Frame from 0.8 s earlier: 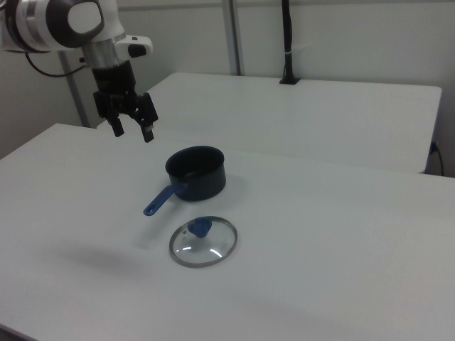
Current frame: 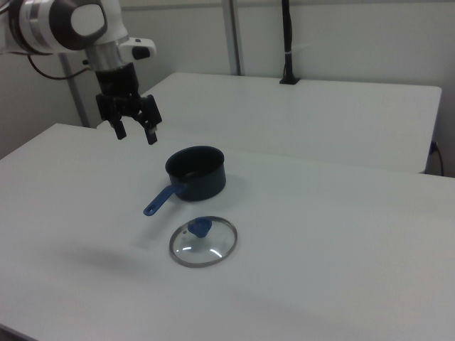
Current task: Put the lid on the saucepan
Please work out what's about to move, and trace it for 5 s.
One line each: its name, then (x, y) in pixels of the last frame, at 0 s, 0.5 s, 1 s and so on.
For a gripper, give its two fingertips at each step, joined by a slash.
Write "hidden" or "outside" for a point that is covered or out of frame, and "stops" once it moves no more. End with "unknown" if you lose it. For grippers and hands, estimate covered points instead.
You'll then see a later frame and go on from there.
glass lid with blue knob: (203, 241) (203, 241) (202, 240) (200, 239) (199, 237) (196, 211) (194, 181) (192, 151) (194, 153) (196, 158) (197, 160)
black robot gripper: (122, 138)/(152, 143) (153, 178)/(188, 184) (170, 199)/(200, 206) (178, 210)/(202, 218) (187, 221)/(203, 231) (186, 198)/(201, 206) (182, 170)/(198, 176) (179, 142)/(194, 146) (177, 140)/(197, 145) (176, 142)/(201, 147) (148, 136)/(176, 142)

